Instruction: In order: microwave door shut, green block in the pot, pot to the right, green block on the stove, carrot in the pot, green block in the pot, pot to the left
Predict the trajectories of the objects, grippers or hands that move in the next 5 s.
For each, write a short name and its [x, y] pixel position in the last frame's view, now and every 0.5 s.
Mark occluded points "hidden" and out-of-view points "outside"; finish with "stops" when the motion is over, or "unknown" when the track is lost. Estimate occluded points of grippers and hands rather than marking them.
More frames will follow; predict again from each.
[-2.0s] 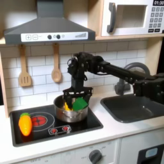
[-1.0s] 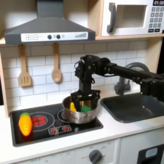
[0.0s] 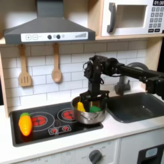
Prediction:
steel pot: [89, 110] [93, 109] [97, 109] [97, 109] [96, 109] stops
green block: [94, 112] [99, 112] [103, 111] [103, 111] [102, 109] [99, 101] [92, 94] [80, 93] [70, 96] [64, 103] [59, 108]
yellow block: [82, 107] [86, 106] [90, 106] stops
gripper: [94, 108] [99, 108] [102, 108] [100, 108] [100, 106] [98, 94] [89, 87] [78, 86] [68, 90] [61, 95] [57, 102]

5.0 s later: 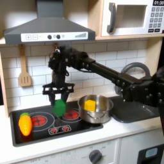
green block: [59, 108] [57, 111] [58, 117] [58, 118] stops
gripper: [57, 102] [54, 104] [55, 110] [56, 112] [56, 110] [53, 99] [43, 101] [36, 104] [32, 109] [27, 114] [28, 120]

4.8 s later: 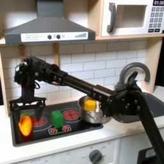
toy carrot: [25, 124] [25, 124] [25, 124] [26, 124] [27, 124] [28, 124] [29, 124] [34, 121] [40, 110] [57, 104] [74, 97]
gripper: [27, 117] [28, 122] [27, 124] [27, 124] [27, 125] [29, 125] [29, 125] [33, 123] [40, 110] [54, 99] [73, 92]

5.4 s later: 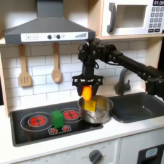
steel pot: [96, 109] [96, 109] [96, 109] [96, 109] [96, 109] [96, 109] [95, 109] [95, 110] [94, 110] [92, 111] [90, 112]
yellow block: [90, 106] [90, 106] [90, 106] [90, 106] [90, 106] [89, 106] [89, 106] [89, 106] [88, 107] [86, 108] [85, 108]
toy carrot: [87, 92] [91, 96] [95, 99] [99, 103] [100, 106] [100, 109] [99, 109] [99, 110] [98, 110] [96, 111] [95, 112]
gripper: [86, 92] [93, 96] [97, 102] [99, 104] [99, 102] [97, 99] [92, 102] [91, 106] [90, 106] [84, 105] [78, 104]

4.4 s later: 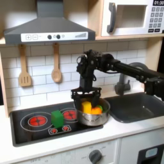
gripper: [85, 105] [80, 105] [73, 102] [66, 104] [61, 107] [58, 112] [56, 115] [55, 118] [56, 118] stops

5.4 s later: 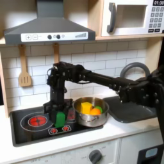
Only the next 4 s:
green block: [59, 119] [62, 108] [71, 101] [79, 100] [87, 104] [90, 108] [86, 114] stops
gripper: [58, 118] [60, 106] [69, 97] [78, 98] [85, 103] [87, 107] [87, 107] [84, 107] [82, 106]

